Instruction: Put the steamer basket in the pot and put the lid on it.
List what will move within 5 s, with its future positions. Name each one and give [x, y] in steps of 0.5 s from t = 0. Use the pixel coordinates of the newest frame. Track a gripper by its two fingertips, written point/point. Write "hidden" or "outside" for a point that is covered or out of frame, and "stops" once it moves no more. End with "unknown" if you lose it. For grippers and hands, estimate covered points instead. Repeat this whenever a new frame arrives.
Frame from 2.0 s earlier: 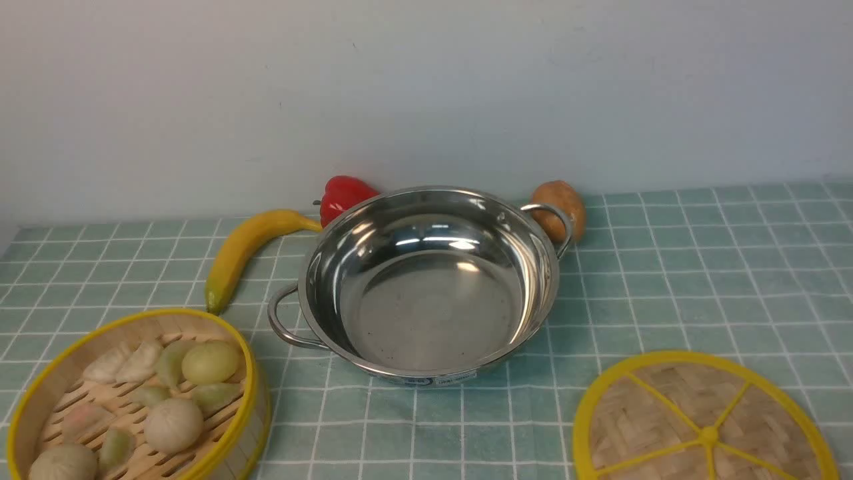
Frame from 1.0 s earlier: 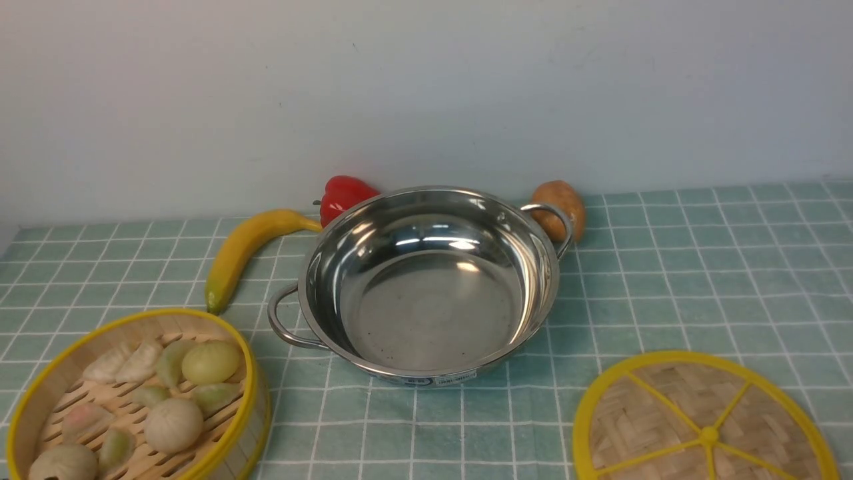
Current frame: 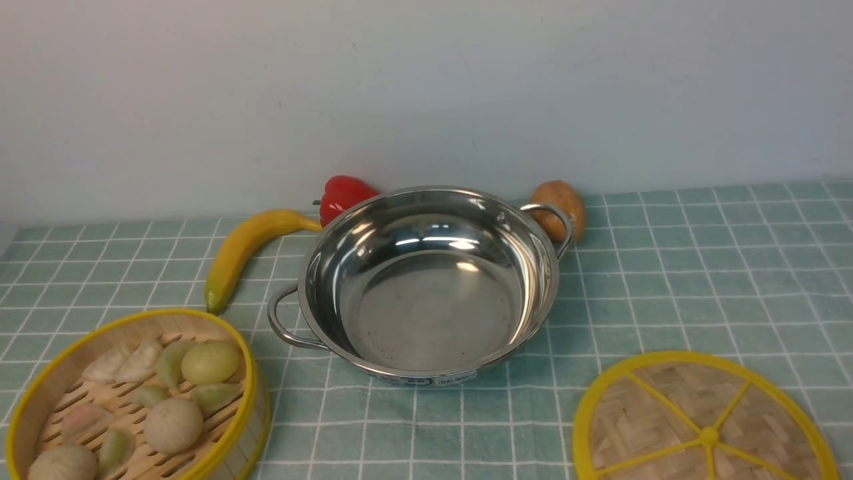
yellow-rimmed bamboo steamer basket with dumplings: [139, 412] [139, 412] [139, 412] [139, 412] [139, 412] [139, 412] [137, 404] [140, 296] [329, 188] [419, 232] [423, 249]
robot's left gripper: outside [58, 441]/[97, 448] [186, 415]/[207, 432] [212, 404]/[230, 416] [206, 436]/[225, 449] [220, 449]/[238, 461] [231, 465]/[236, 468] [200, 339]/[204, 343] [352, 275]/[353, 280] [427, 318]/[427, 323] [433, 341]/[433, 346]

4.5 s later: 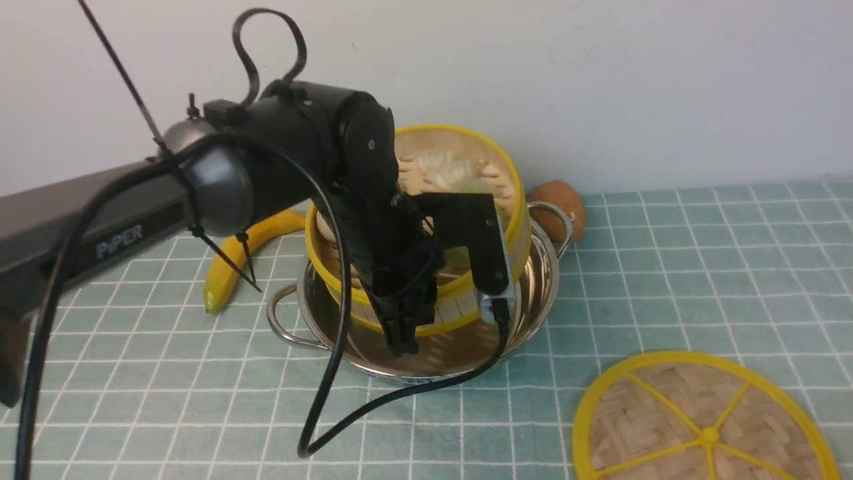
yellow-rimmed bamboo steamer basket with dumplings: [418, 231] [423, 248] [427, 266] [431, 280] stops
robot's left gripper: [426, 315]/[426, 320] [433, 340]/[433, 345] [435, 327]/[438, 355] [367, 213]/[382, 251] [279, 57]/[279, 57] [238, 78]/[239, 79] [71, 408]/[76, 408] outside outside stops

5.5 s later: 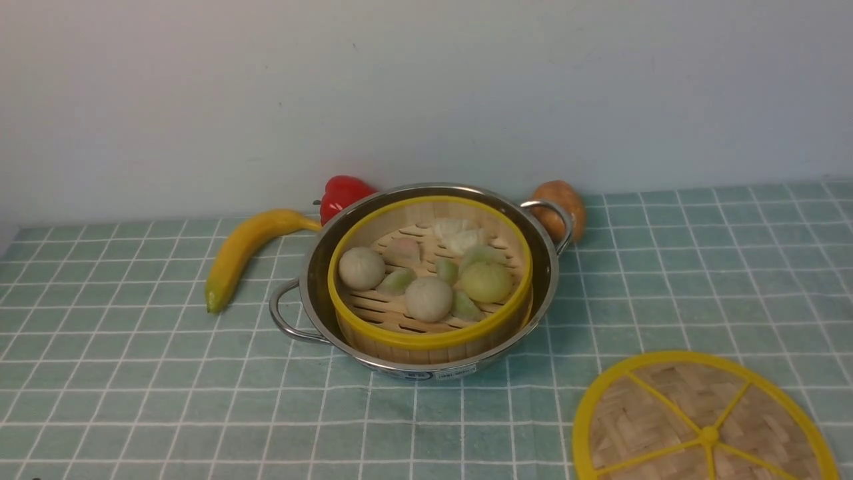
woven bamboo lid with yellow spokes: [708, 449] [708, 449] [708, 449] [708, 449] [708, 449] [714, 456] [708, 357] [566, 229] [443, 236] [435, 234] [431, 229]
robot's right gripper: outside outside [744, 428]/[772, 420] [705, 396]/[733, 382] [699, 445]/[726, 432] [708, 452]/[723, 445] [734, 332]/[751, 325] [572, 201]/[584, 192] [455, 219]/[464, 209] [439, 215]/[448, 205] [435, 209]/[444, 198]

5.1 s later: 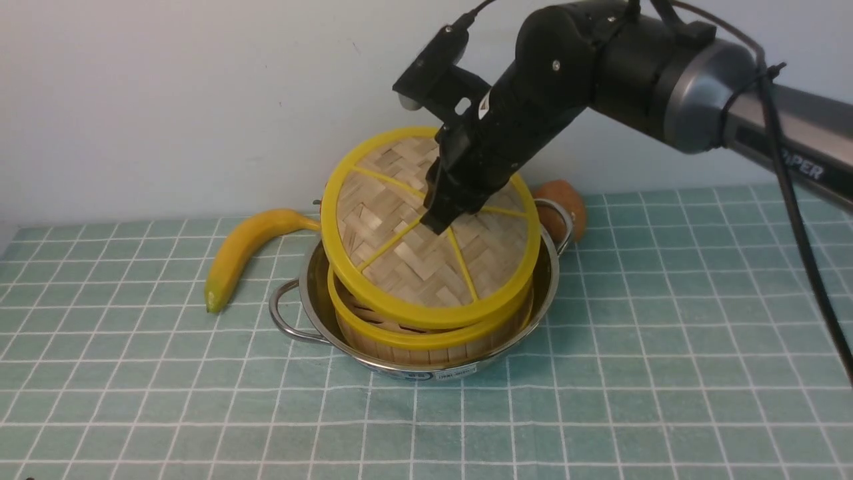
woven bamboo lid with yellow spokes: [431, 228] [431, 234] [432, 247] [434, 251] [433, 247] [430, 243] [425, 238] [427, 237] [431, 242] [428, 249] [429, 253]
robot's right gripper: [435, 208]/[444, 198] [435, 213]/[445, 202] [433, 230]/[442, 219] [432, 229]/[440, 218] [432, 226]/[440, 215] [431, 224]/[439, 213] [424, 213]/[433, 202] [430, 210]/[439, 199] [428, 206]/[437, 195] [426, 226]/[435, 216] [425, 228]/[433, 218]

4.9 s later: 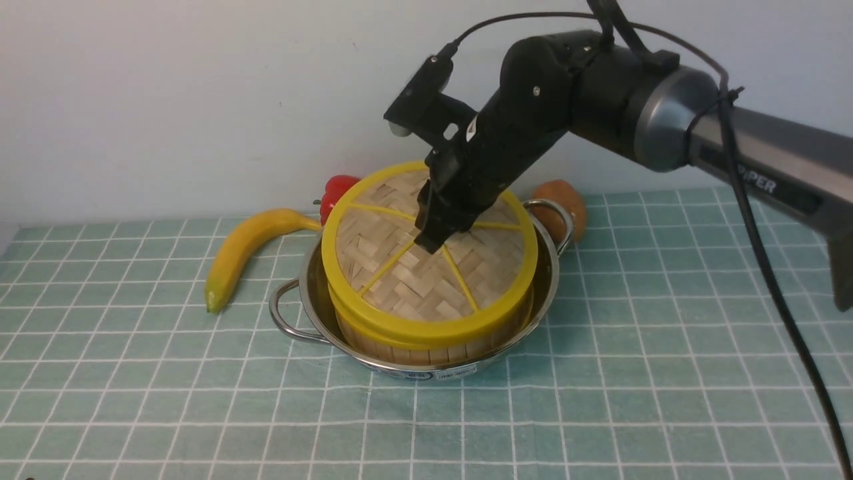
robot's right gripper: [425, 228]/[433, 218] [426, 226]/[434, 215] [422, 221]/[431, 210] [416, 223]/[425, 212] [422, 235]/[430, 224] [424, 238]/[431, 227] [425, 229]/[433, 217] [423, 225]/[430, 213] [419, 233]/[426, 222] [418, 238]/[425, 227] [410, 206]/[437, 167]

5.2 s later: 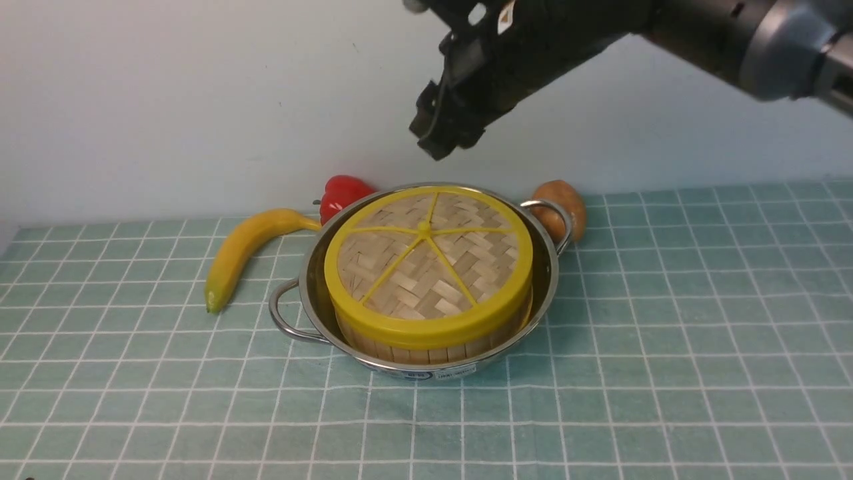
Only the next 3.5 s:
robot's right gripper: [426, 130]/[450, 103] [454, 68]/[454, 68] [585, 167]/[589, 165] outside outside outside stops

